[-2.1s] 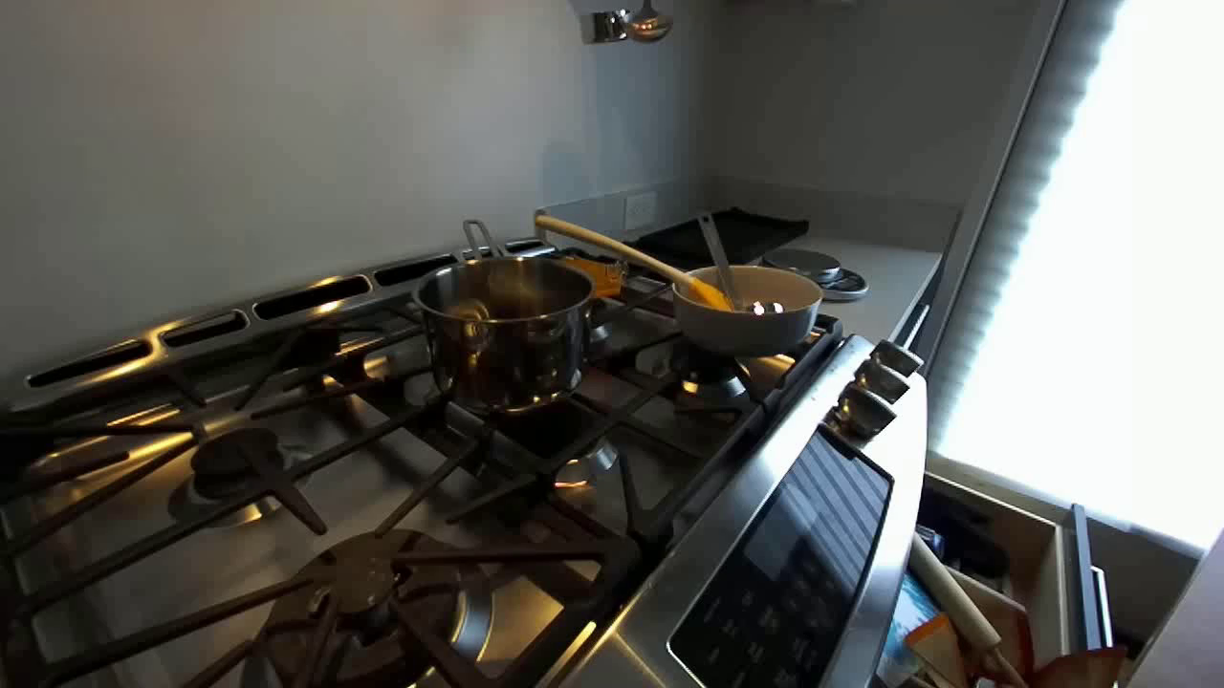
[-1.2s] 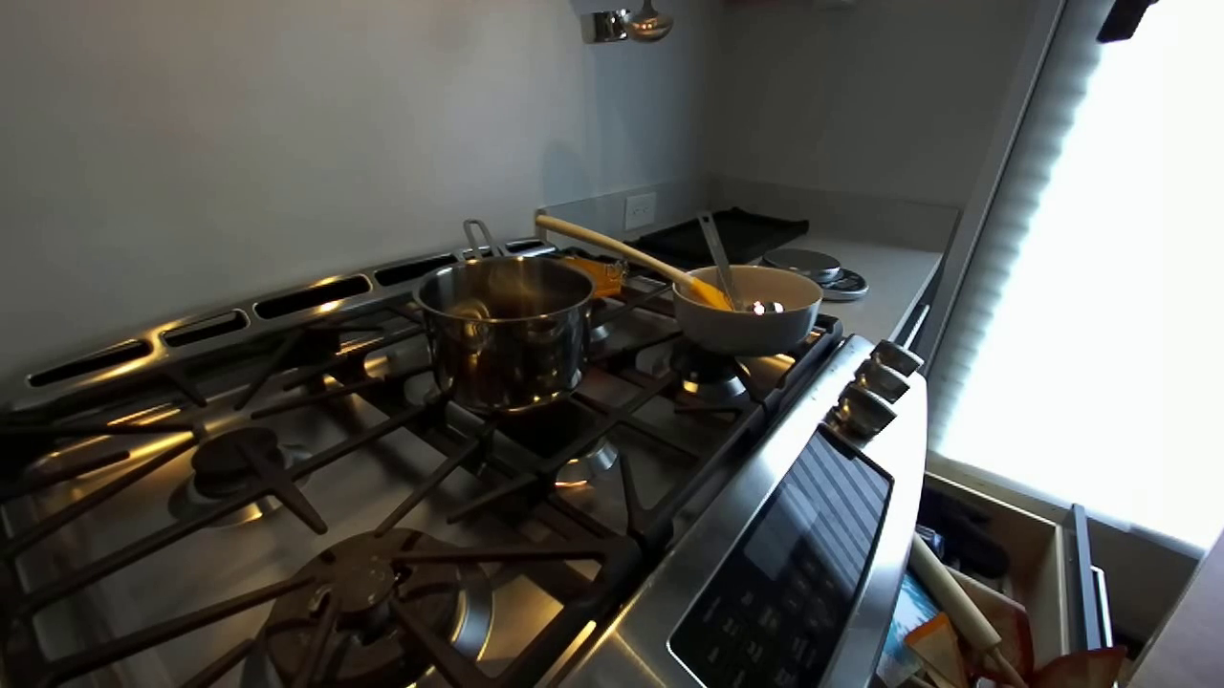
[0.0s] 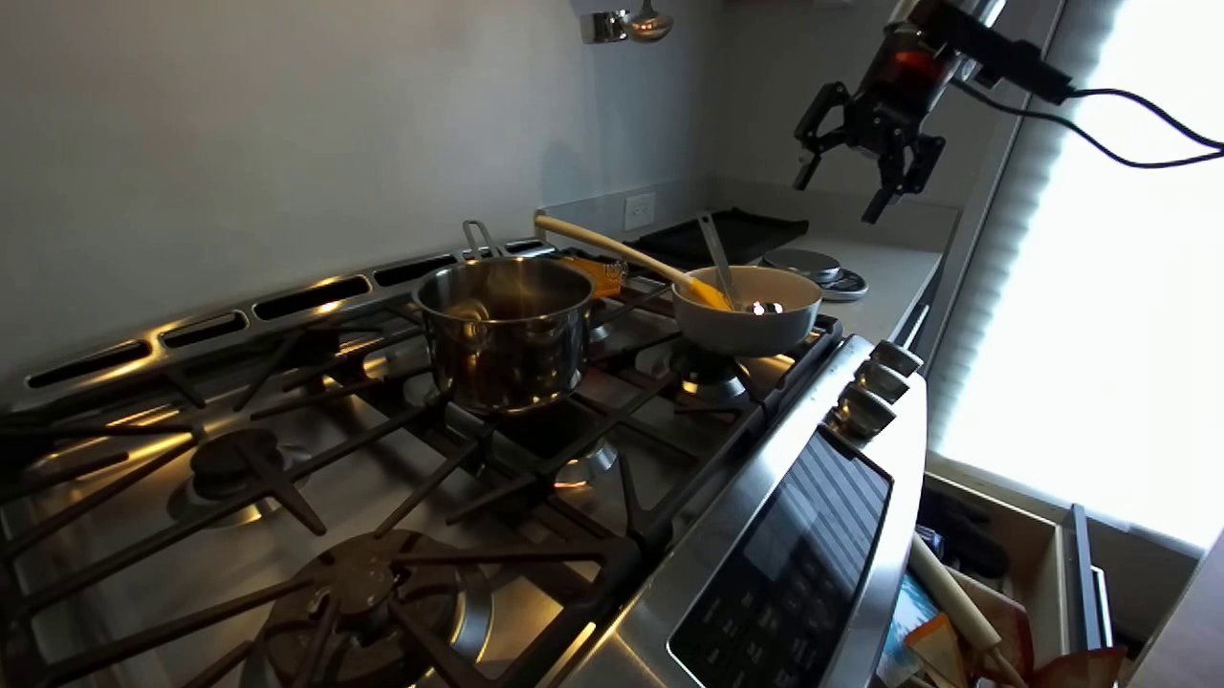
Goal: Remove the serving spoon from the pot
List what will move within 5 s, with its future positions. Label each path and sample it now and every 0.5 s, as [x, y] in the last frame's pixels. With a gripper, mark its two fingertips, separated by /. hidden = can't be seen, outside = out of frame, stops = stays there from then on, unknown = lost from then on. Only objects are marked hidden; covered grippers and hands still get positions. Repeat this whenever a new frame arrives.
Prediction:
gripper: [863, 224]/[799, 195] [798, 282]/[744, 265] [775, 302]/[739, 294] [752, 300]/[746, 300] [753, 282]/[725, 278] [765, 263]/[708, 255] [773, 284]/[716, 278] [762, 279]/[713, 274] [730, 282]/[710, 280] [728, 280]/[697, 277] [718, 277]/[687, 274]

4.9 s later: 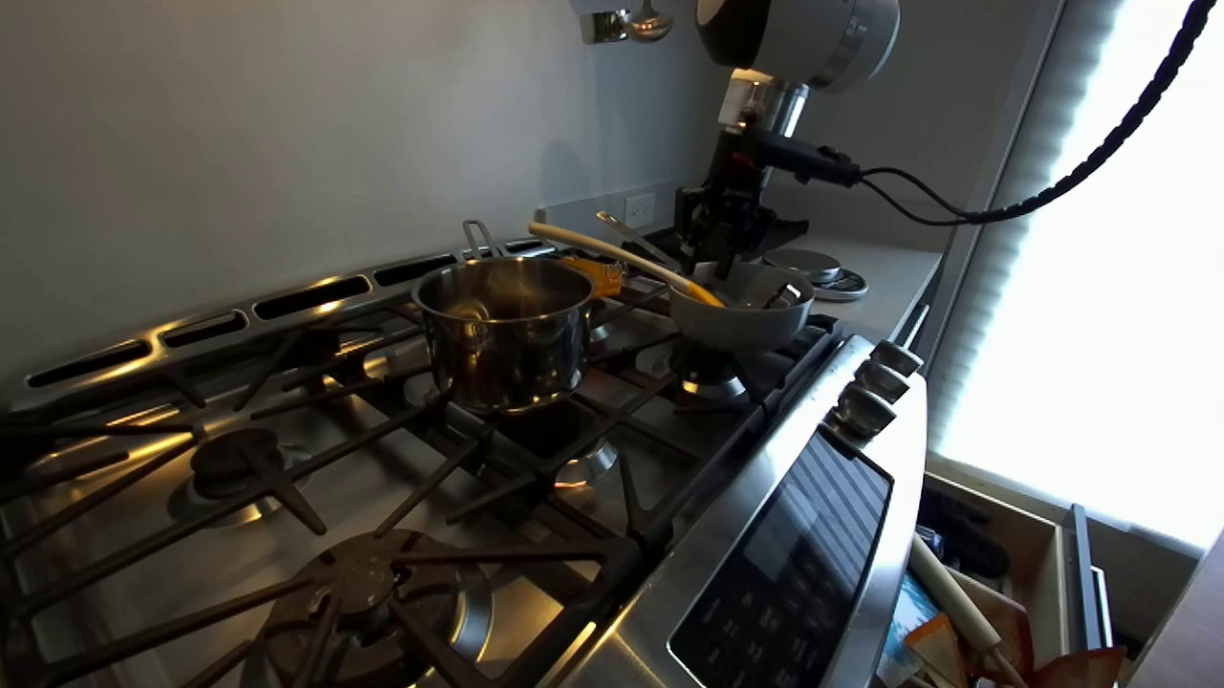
metal serving spoon: [717, 283] [717, 283] [721, 285] [723, 283] [730, 243] [793, 209] [873, 194] [905, 196] [887, 213] [837, 227] [826, 220]
gripper: [718, 278]/[688, 275] [720, 282]/[689, 280] [715, 291]/[695, 292] [714, 293]/[704, 294] [716, 256]/[705, 255] [762, 192]/[751, 189] [887, 202]/[876, 195] [893, 206]/[883, 199] [887, 228]/[877, 222] [844, 241]/[834, 235] [832, 237]/[824, 232]

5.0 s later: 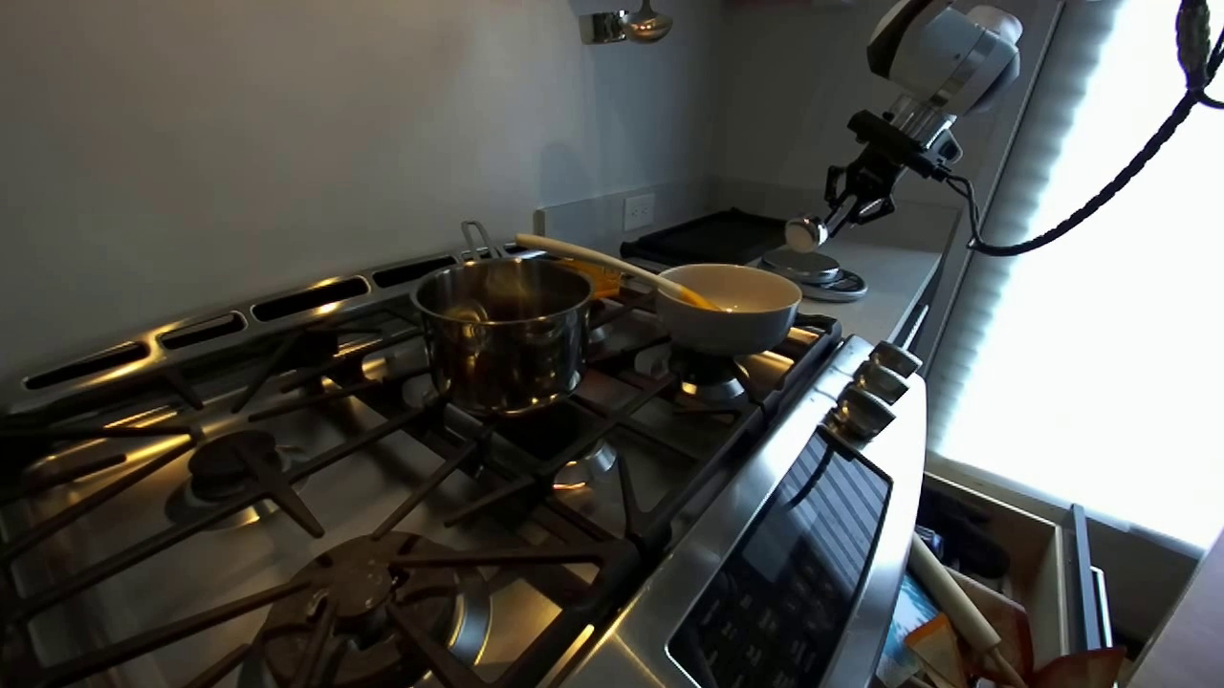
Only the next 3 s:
metal serving spoon: [826, 220] [818, 224] [807, 227] [807, 239] [798, 248] stops
gripper: [832, 237]/[824, 232] [823, 243]/[815, 236] [813, 245]/[807, 239] [816, 259]/[810, 253] [812, 257]/[801, 244] [823, 247]/[797, 219] [857, 213]/[819, 190]

